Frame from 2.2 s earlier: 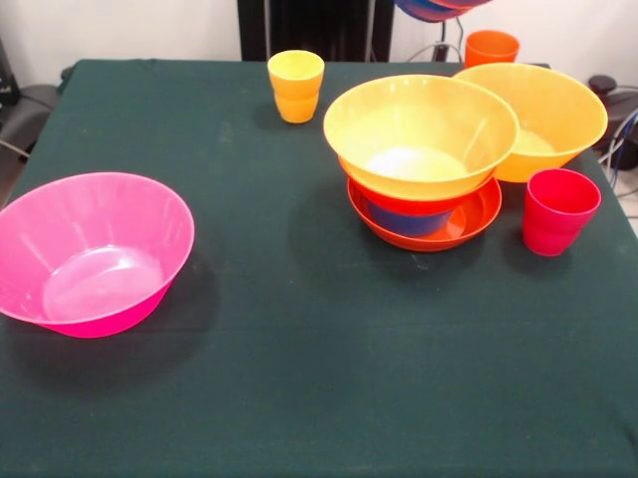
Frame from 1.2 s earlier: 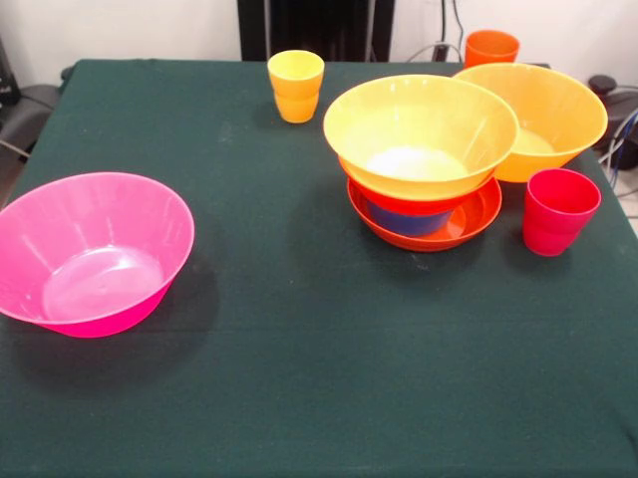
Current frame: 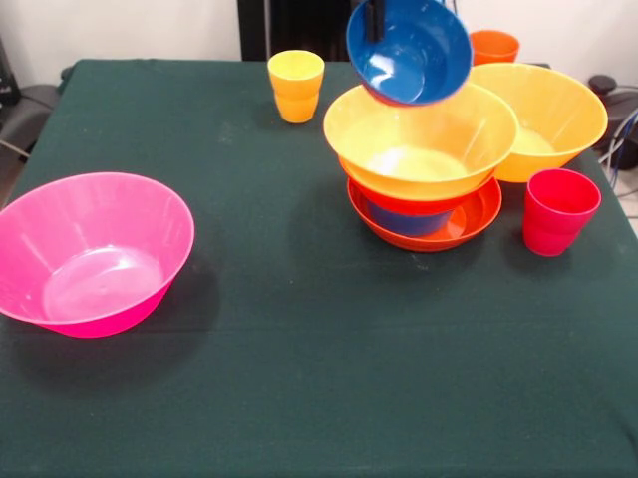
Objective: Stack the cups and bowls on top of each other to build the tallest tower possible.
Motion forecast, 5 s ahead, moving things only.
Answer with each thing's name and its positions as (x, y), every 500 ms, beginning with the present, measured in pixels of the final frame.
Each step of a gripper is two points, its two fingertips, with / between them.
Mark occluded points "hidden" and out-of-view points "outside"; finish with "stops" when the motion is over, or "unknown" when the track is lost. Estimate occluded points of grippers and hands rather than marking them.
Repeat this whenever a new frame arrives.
small blue bowl: (410, 50) (407, 69) (410, 82) (406, 117) (421, 123) (440, 123) (427, 119) (419, 107) (427, 91) (441, 87) (438, 84)
gripper: (367, 46)/(367, 46) (367, 51)/(367, 51) (369, 76)/(369, 76) (364, 107)/(364, 107) (383, 111)/(383, 111) (398, 110)/(398, 110) (384, 108)/(384, 108) (375, 90)/(375, 90) (389, 76)/(389, 76) (402, 74)/(402, 74) (399, 70)/(399, 70)

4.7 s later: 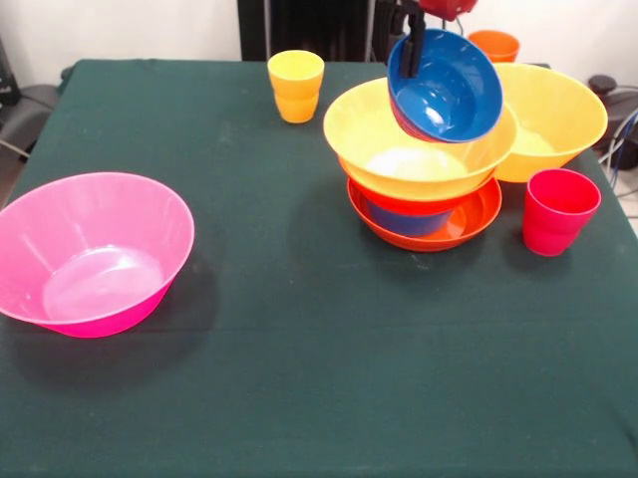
small blue bowl: (445, 86) (436, 83) (425, 84) (419, 89) (421, 95) (434, 98) (447, 102) (437, 109) (430, 111) (416, 124) (402, 140)
gripper: (403, 73)/(403, 73) (394, 69)/(394, 69) (382, 69)/(382, 69) (380, 74)/(380, 74) (382, 81)/(382, 81) (397, 84)/(397, 84) (413, 90)/(413, 90) (399, 96)/(399, 96) (388, 100)/(388, 100) (395, 97)/(395, 97) (413, 105)/(384, 87)

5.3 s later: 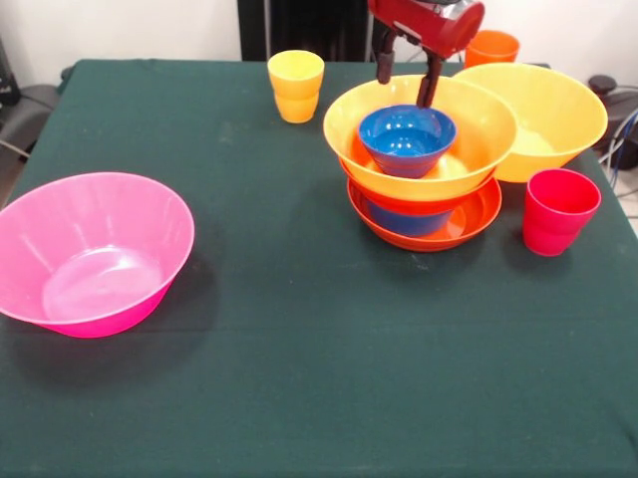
gripper: (420, 103)/(391, 85) (422, 102)/(393, 83) (415, 91)/(386, 72) (407, 39)/(376, 19) outside (175, 48)/(155, 26) (133, 154)/(109, 133) (175, 216)/(146, 198) (221, 243)/(189, 228) (222, 257)/(186, 244) (202, 274)/(160, 265)

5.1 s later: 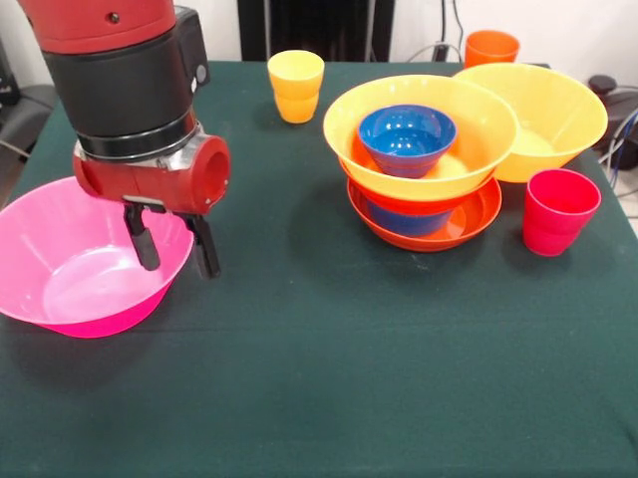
gripper: (205, 275)/(162, 267) (224, 279)/(181, 275) (238, 265)/(197, 261) (241, 247)/(201, 243) (238, 236)/(199, 232) (224, 236)/(184, 232) (213, 230)/(172, 226) (205, 228)/(164, 223) (203, 228)/(162, 223) (204, 230)/(163, 225) (213, 236)/(174, 232)

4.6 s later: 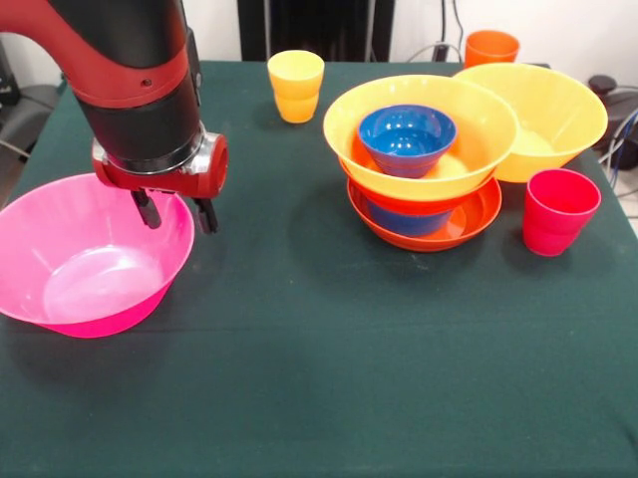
large pink bowl: (93, 254) (93, 254) (93, 254) (90, 255) (88, 255) (83, 253) (76, 251) (86, 246) (117, 209) (150, 152) (174, 106)
gripper: (205, 231)/(165, 226) (213, 236)/(174, 231) (201, 237)/(164, 232) (196, 246)/(158, 241) (201, 273)/(163, 269) (182, 279)/(165, 277) (172, 275)/(162, 273) (173, 254)/(170, 254) (202, 206)/(202, 206) (240, 141)/(240, 141) (281, 83)/(281, 83)

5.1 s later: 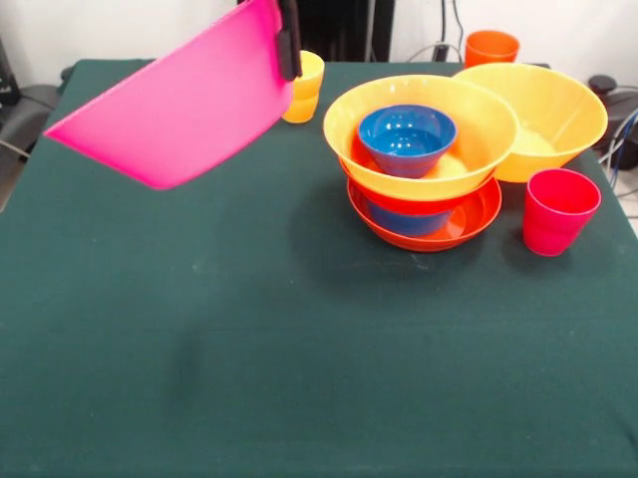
large pink bowl: (178, 98) (210, 57) (249, 24) (282, 12) (300, 5) (324, 1) (343, 7) (356, 23) (353, 43) (362, 52) (382, 55)
gripper: (287, 74)/(287, 74) (332, 18)/(332, 18) outside outside outside outside outside (471, 14)/(471, 14) (450, 41)/(450, 41) (457, 55)/(457, 55) (474, 61)/(474, 61)

